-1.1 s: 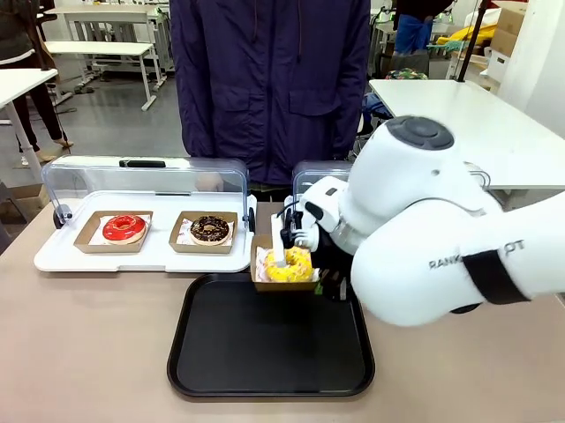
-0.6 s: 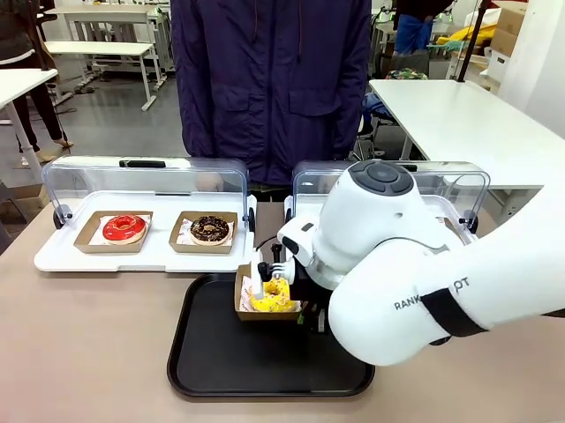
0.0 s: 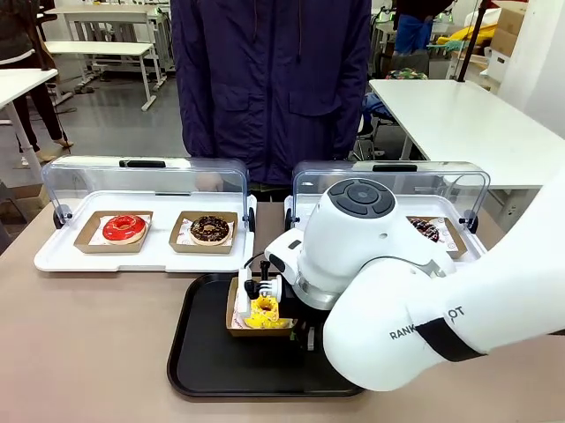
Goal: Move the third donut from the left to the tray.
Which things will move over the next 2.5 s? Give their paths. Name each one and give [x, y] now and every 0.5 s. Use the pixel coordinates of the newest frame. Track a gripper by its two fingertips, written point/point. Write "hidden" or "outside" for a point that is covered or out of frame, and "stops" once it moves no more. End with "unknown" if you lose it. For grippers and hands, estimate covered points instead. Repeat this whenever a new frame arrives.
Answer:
robot's right gripper: [295, 336]/[295, 337] [298, 327]/[299, 352] [302, 318]/[303, 359] [311, 303]/[313, 349] [320, 288]/[326, 336] [321, 289]/[325, 337]

